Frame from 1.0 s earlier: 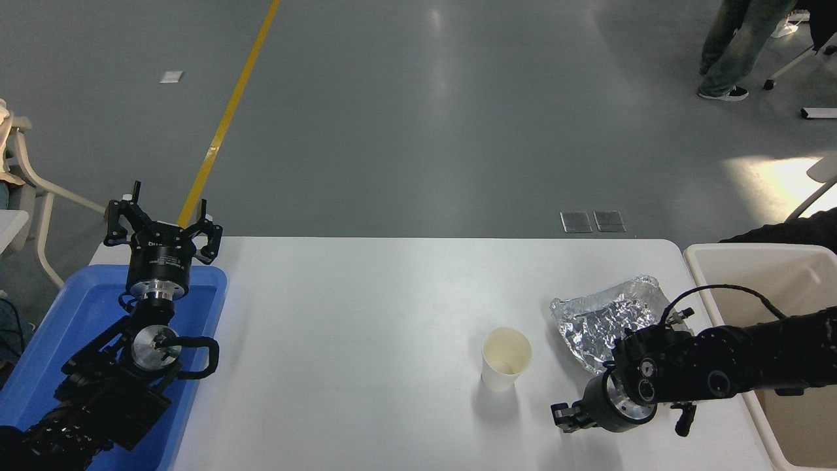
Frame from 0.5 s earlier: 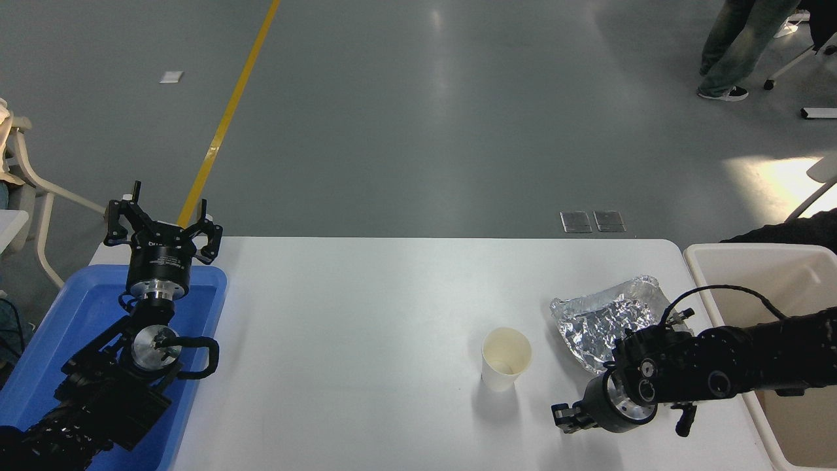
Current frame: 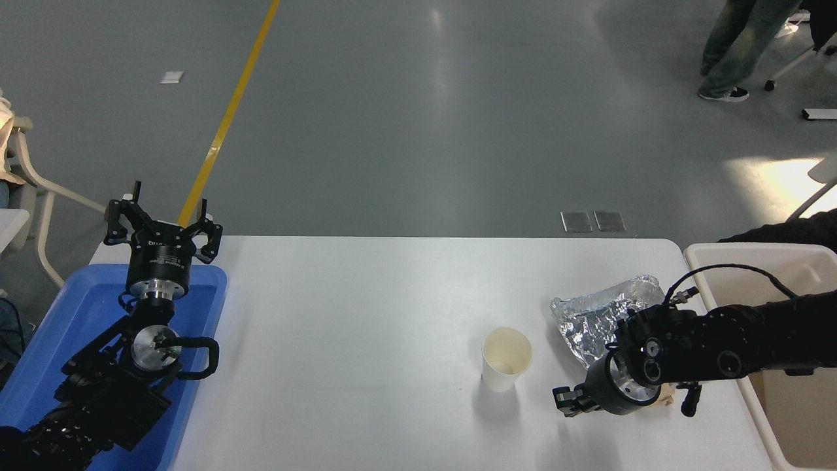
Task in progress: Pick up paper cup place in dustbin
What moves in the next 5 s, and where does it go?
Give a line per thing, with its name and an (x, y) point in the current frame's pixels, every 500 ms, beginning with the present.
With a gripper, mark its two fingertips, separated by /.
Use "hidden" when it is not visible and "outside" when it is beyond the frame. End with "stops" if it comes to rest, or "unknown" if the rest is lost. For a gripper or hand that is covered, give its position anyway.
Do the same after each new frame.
white paper cup: (505, 358) (505, 358) (505, 358) (505, 358) (505, 358) (505, 358) (505, 358) (505, 358) (505, 358) (513, 353) (546, 324)
robot's right gripper: (569, 413)/(569, 413) (608, 340)/(608, 340) (624, 296)/(690, 288) (624, 298)/(696, 293) (602, 294)/(676, 290) (542, 283)/(609, 273) (471, 310)/(525, 303) (484, 342)/(533, 331) (517, 353)/(538, 348) (532, 353)/(532, 353) (567, 319)/(567, 319)

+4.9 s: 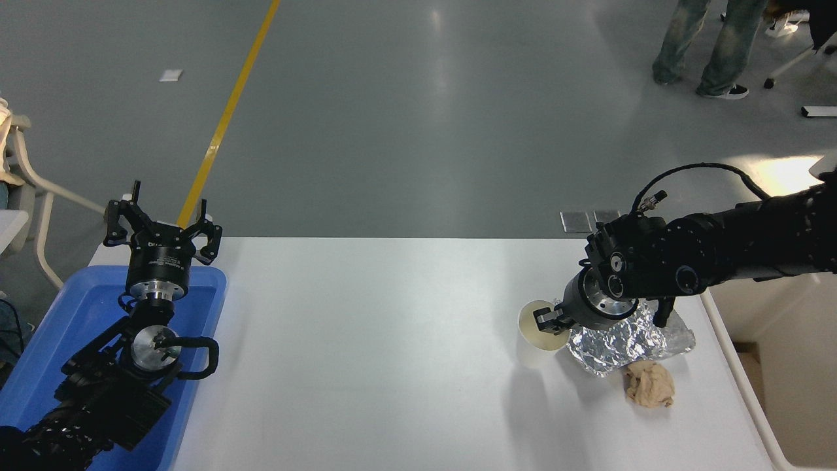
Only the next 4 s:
white paper cup: (540, 334) (576, 272) (663, 221) (758, 198) hidden (806, 357) (786, 390) hidden hidden
robot's right gripper: (558, 330)/(558, 330) (606, 245)/(606, 245) (664, 219)/(664, 219) outside outside (836, 372)/(836, 372) (784, 374)/outside (767, 241)/(833, 252) (591, 236)/(653, 228)

